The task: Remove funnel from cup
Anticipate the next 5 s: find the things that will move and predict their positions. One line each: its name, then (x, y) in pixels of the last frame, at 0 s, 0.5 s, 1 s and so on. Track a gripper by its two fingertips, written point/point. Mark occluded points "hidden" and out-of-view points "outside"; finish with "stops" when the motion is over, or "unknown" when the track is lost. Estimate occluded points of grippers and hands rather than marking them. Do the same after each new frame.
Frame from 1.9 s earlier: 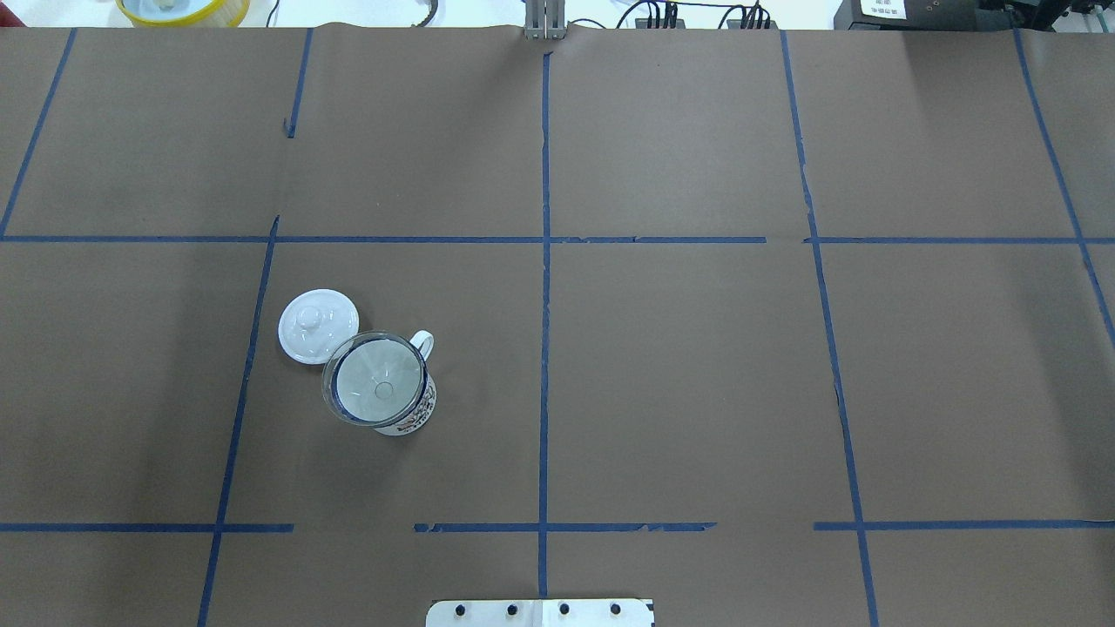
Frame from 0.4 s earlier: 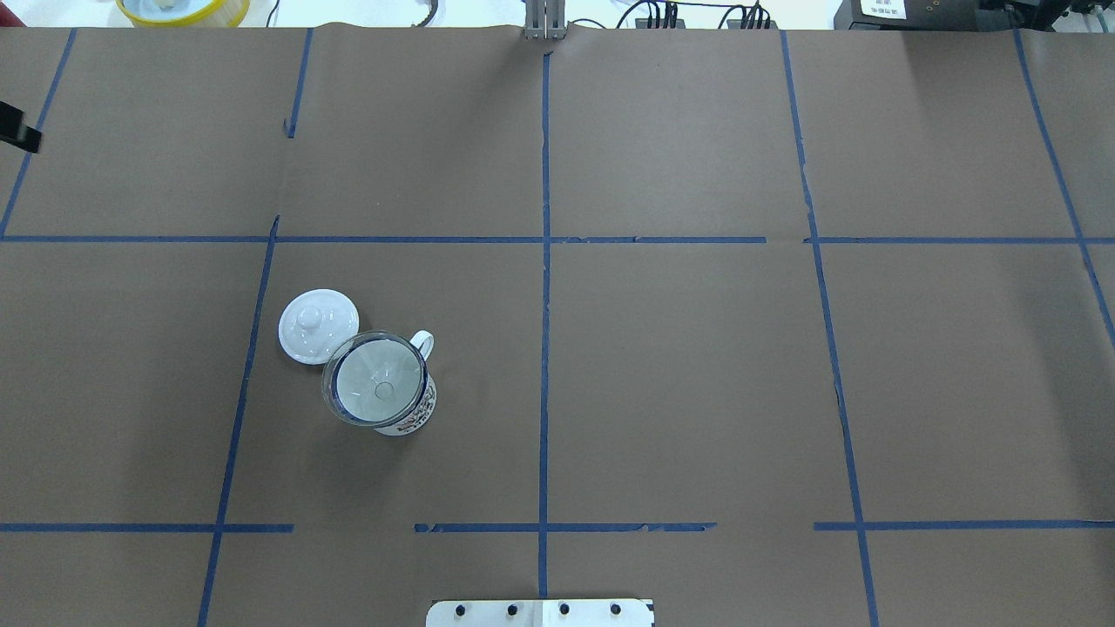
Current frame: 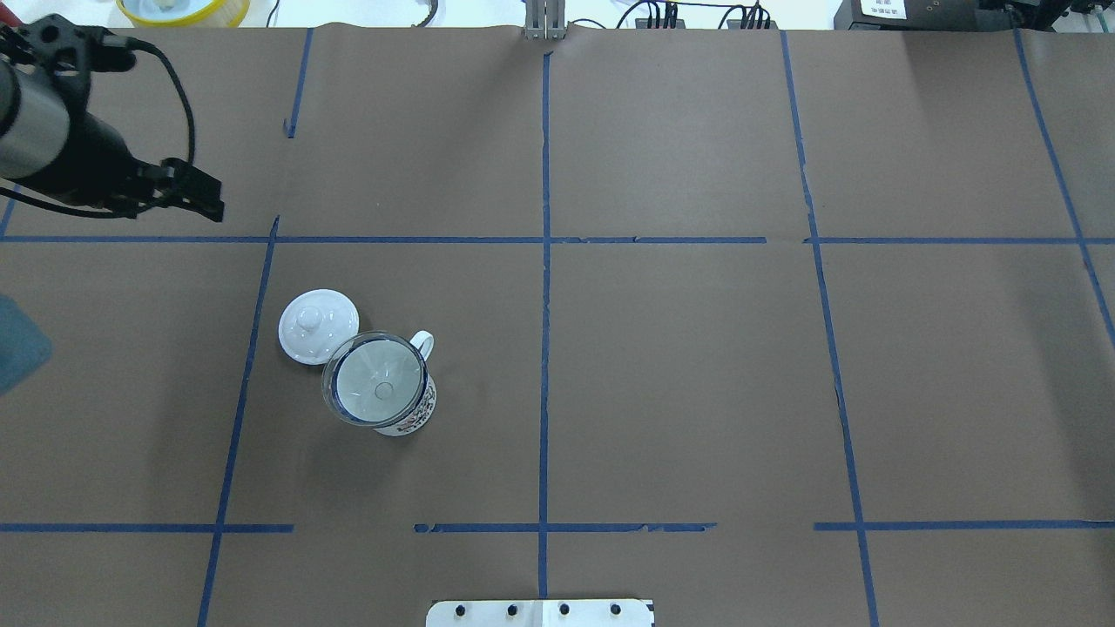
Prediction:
clear glass funnel: (376, 380) (376, 380) (376, 380) (376, 380) (376, 379) (376, 373) (381, 373) (391, 368) (388, 353) (339, 236) (330, 163)
robot's left gripper: (133, 208)/(212, 212) (287, 302)/(366, 295) (354, 355)/(425, 345) (387, 366)/(431, 359) (407, 363)/(428, 359) (421, 360)/(425, 360) (433, 354)/(437, 354) (447, 353)/(451, 352) (429, 311)/(433, 309) (375, 195)/(379, 193) (358, 94)/(361, 91)

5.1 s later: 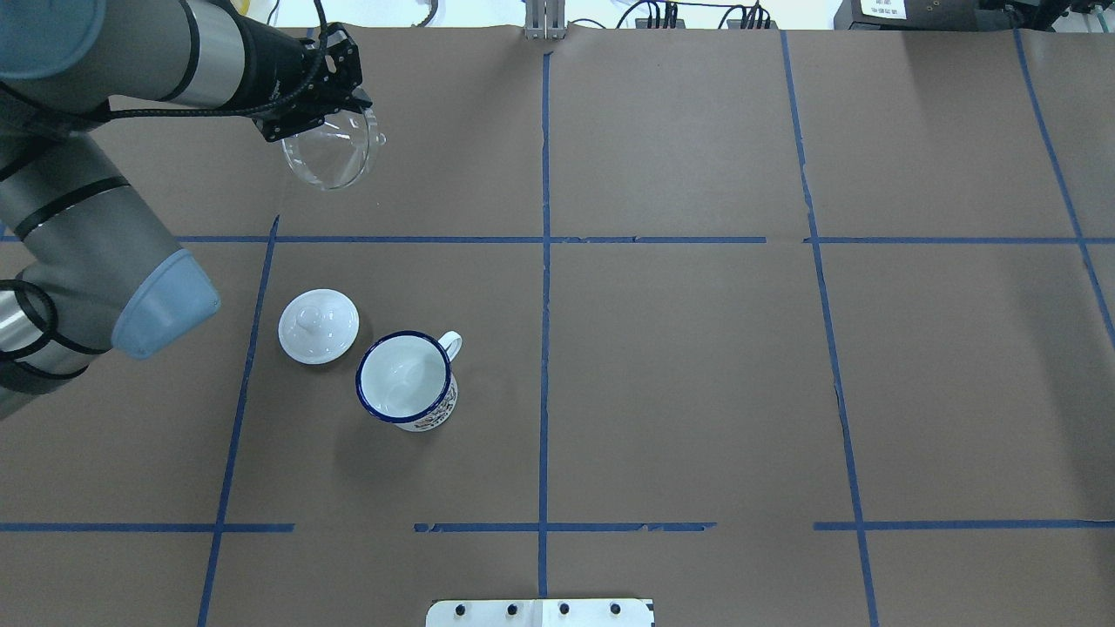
clear glass funnel: (331, 148) (351, 118) (372, 163) (368, 178) stops
robot's left gripper: (351, 76)/(353, 72) (357, 74)/(357, 71) (383, 137)/(383, 134) (367, 143)/(368, 140) (363, 155)/(368, 130) (358, 177)/(377, 124) (343, 230)/(386, 188) (299, 270)/(362, 250) (281, 292)/(347, 285) (275, 299)/(340, 293) (276, 309)/(339, 298)

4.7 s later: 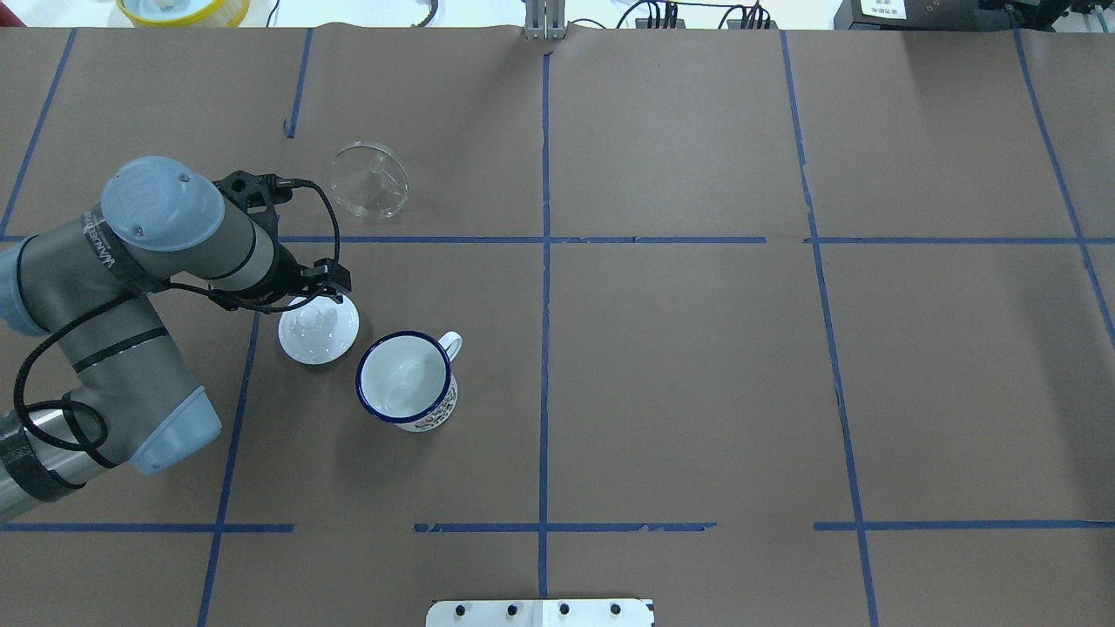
white lid with knob: (319, 326) (319, 326) (319, 326) (319, 326) (319, 326) (321, 329) (318, 329) (314, 327) (327, 322) (357, 336) (387, 365)
robot's left gripper: (273, 306)/(338, 297) (280, 311)/(340, 300) (291, 312)/(336, 303) (296, 311)/(330, 305) (298, 312)/(330, 306) (301, 318)/(332, 313) (300, 320)/(325, 316) (287, 314)/(314, 309) (285, 308)/(314, 299) (333, 322)/(362, 312) (365, 355)/(394, 347)

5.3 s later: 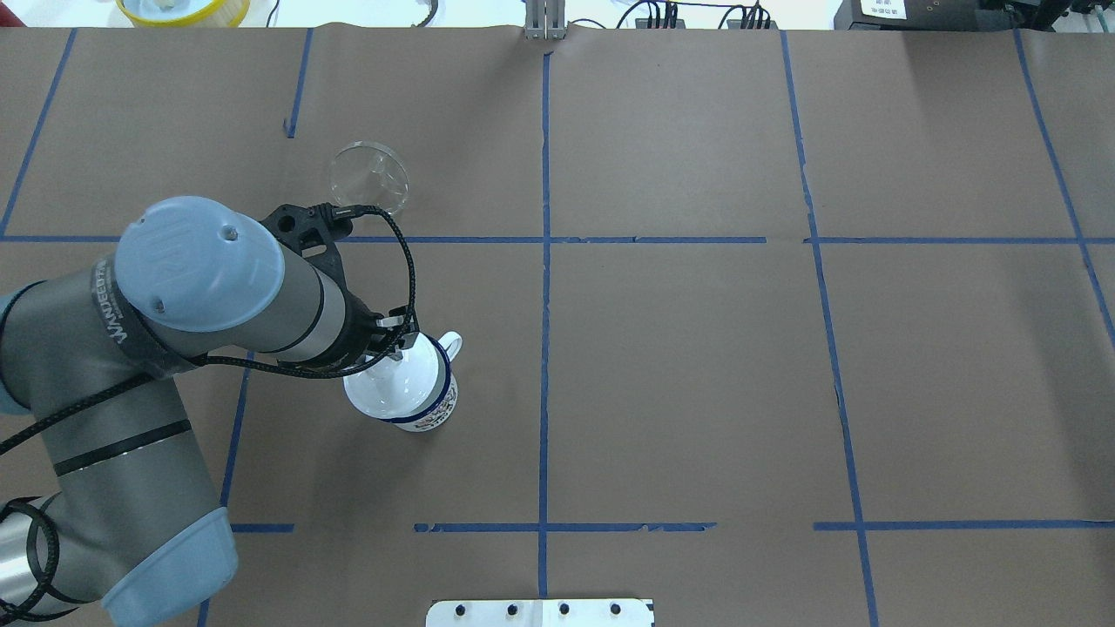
robot's left gripper: (368, 361)/(397, 354) (379, 363)/(408, 356) (383, 363)/(411, 356) (380, 363)/(409, 357) (379, 363)/(410, 356) (354, 364)/(429, 347) (356, 367)/(432, 349) (374, 393)/(449, 376) (393, 408)/(467, 392) stops

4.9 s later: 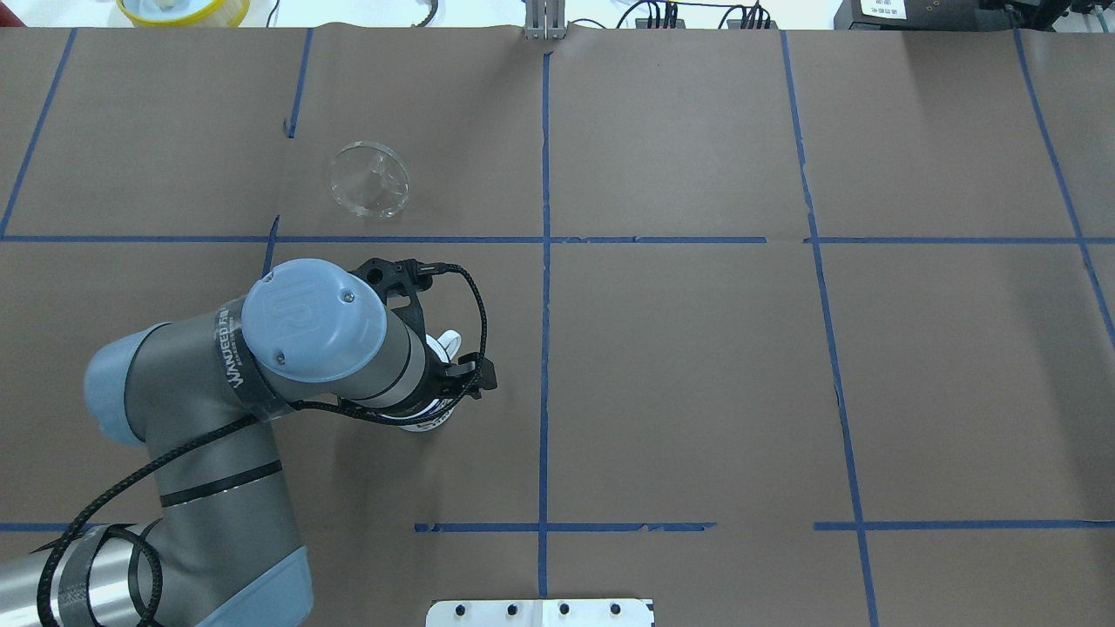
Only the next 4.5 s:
robot's left gripper: (400, 404)/(474, 390) (360, 353)/(436, 335) (230, 276)/(312, 266) (64, 166)/(148, 178) outside outside outside outside stops

